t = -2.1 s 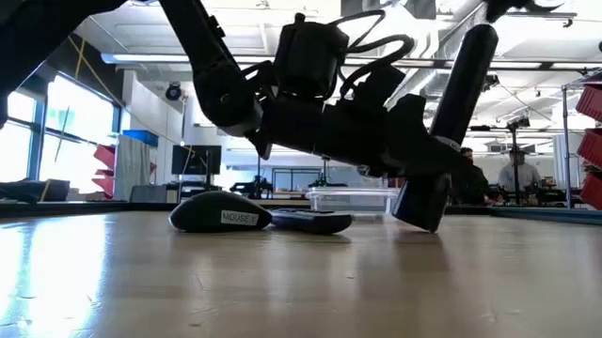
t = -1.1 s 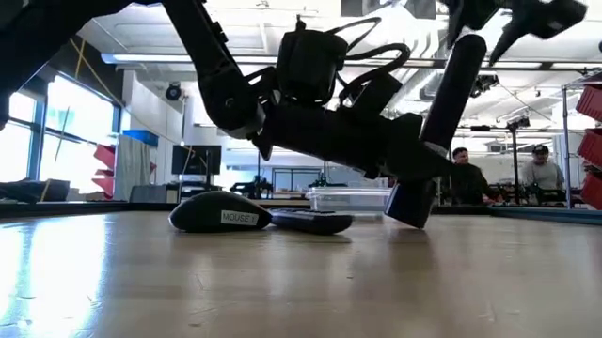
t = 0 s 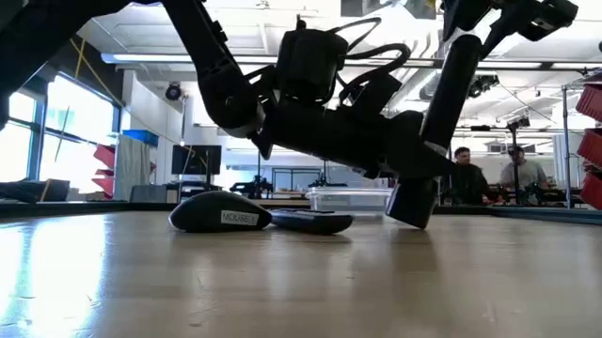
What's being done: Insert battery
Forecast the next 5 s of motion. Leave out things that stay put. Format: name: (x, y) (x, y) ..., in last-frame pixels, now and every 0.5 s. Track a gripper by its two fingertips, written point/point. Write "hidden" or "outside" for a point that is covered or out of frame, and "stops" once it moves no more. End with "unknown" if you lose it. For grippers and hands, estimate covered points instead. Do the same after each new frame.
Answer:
black flashlight: (439, 132) (439, 132) (441, 132) (443, 133) (440, 133) (425, 135) (414, 136) (413, 106) (413, 75) (419, 98) (425, 121)
black flashlight end cap: (468, 46) (469, 47) (475, 45) (479, 43) (483, 44) (472, 45) (468, 44) (510, 125) (552, 207) (551, 212) (549, 218)
left gripper: (457, 168)/(444, 163) (459, 169)/(445, 164) (460, 168)/(446, 164) (460, 168)/(446, 164) (456, 170)/(442, 165) (431, 174)/(432, 169) (412, 178)/(422, 172) (427, 139)/(425, 137) (441, 100)/(428, 102) (449, 126)/(435, 127) (457, 152)/(443, 152)
right gripper: (445, 38)/(479, 59) (451, 52)/(481, 66) (462, 49)/(485, 59) (468, 49)/(490, 55) (456, 58)/(497, 63) (447, 56)/(480, 59) (451, 47)/(484, 53) (499, 128)/(522, 132) (546, 208)/(559, 212) (522, 188)/(530, 191) (498, 167)/(501, 169)

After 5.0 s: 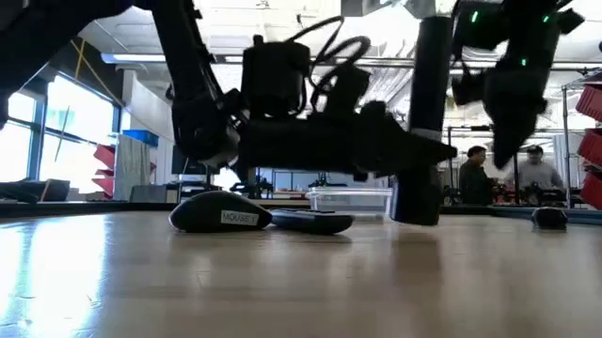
black flashlight: (425, 121) (426, 133) (420, 134) stops
left gripper: (457, 152)/(443, 152) (460, 162)/(446, 161) (457, 164)/(443, 162) stops
right gripper: (498, 167)/(501, 169) (445, 129)/(449, 131) (420, 102)/(424, 107) (440, 77)/(445, 81) outside outside outside outside outside outside outside

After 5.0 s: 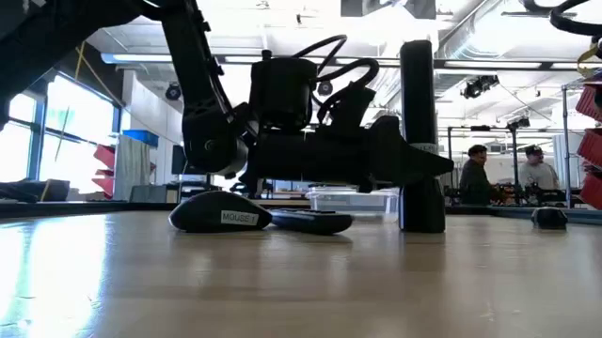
cylindrical battery: hidden hidden hidden (505, 31) hidden hidden hidden hidden (416, 30) (416, 38) hidden
right gripper: outside outside outside (483, 17)/(485, 28) outside (427, 1)/(431, 2) (420, 7)/(423, 11) (413, 13)/(414, 20) (407, 18)/(409, 27) (405, 24)/(407, 32) (405, 5)/(415, 15)

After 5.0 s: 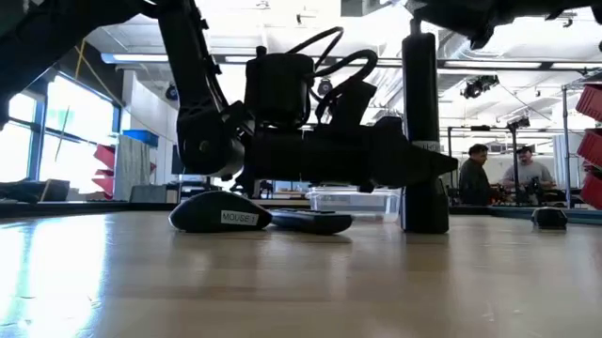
right gripper: (405, 5)/(415, 15) (422, 4)/(427, 17) (439, 3)/(438, 19) (452, 3)/(448, 21) outside outside outside outside outside (451, 0)/(455, 0) (435, 0)/(439, 0)

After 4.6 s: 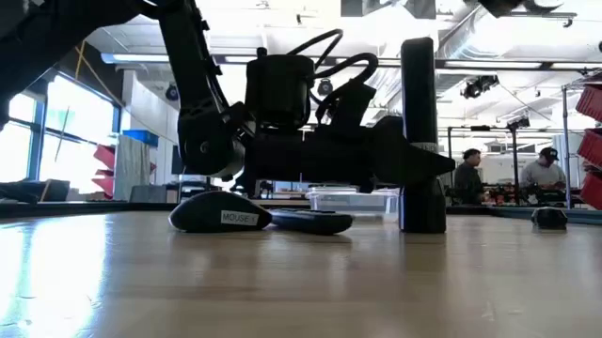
black flashlight: (420, 135) (420, 132) (420, 129) (419, 130) (414, 134) (412, 134) (413, 133) (414, 135) (409, 140) (405, 142) (402, 143)
cylindrical battery: hidden hidden (421, 2) (414, 11) (407, 26) (406, 32) (407, 36) hidden hidden hidden hidden
left gripper: (455, 164)/(441, 162) (457, 150)/(440, 150) (458, 137)/(439, 139) (457, 134)/(441, 137) (452, 137)/(437, 138) (450, 136)/(436, 138) (449, 135)/(435, 137) (449, 134)/(435, 136) (441, 142)/(428, 143) (438, 153)/(424, 153) (434, 164)/(420, 162)
right gripper: (451, 0)/(455, 0) (431, 0)/(434, 0) (412, 0)/(416, 0) (400, 0)/(403, 5) (394, 12)/(395, 19) (395, 17)/(394, 25) (399, 15)/(396, 23) (417, 7)/(414, 13) (457, 35)/(451, 44) outside outside

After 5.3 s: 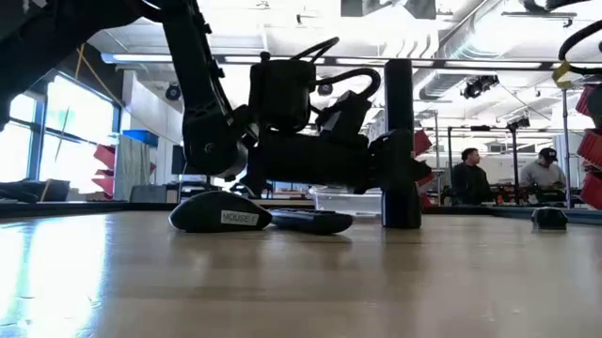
black flashlight: (400, 144) (400, 144) (400, 144) (400, 144) (400, 144) (400, 144) (402, 143) (408, 139) (414, 133) stops
cylindrical battery: hidden hidden hidden hidden hidden hidden (547, 38) hidden (410, 21) (409, 33) (408, 44)
left gripper: (432, 170)/(418, 168) (432, 170)/(418, 168) (432, 170)/(418, 168) (432, 170)/(418, 168) (432, 171)/(418, 169) (432, 171)/(418, 169) (434, 171)/(420, 169) (441, 167)/(427, 166) (447, 160)/(432, 159) stops
right gripper: outside outside outside outside outside outside (524, 21)/(519, 29) (449, 0)/(452, 2) (401, 3)/(403, 11) (400, 16)/(400, 24) (398, 29)/(398, 36)

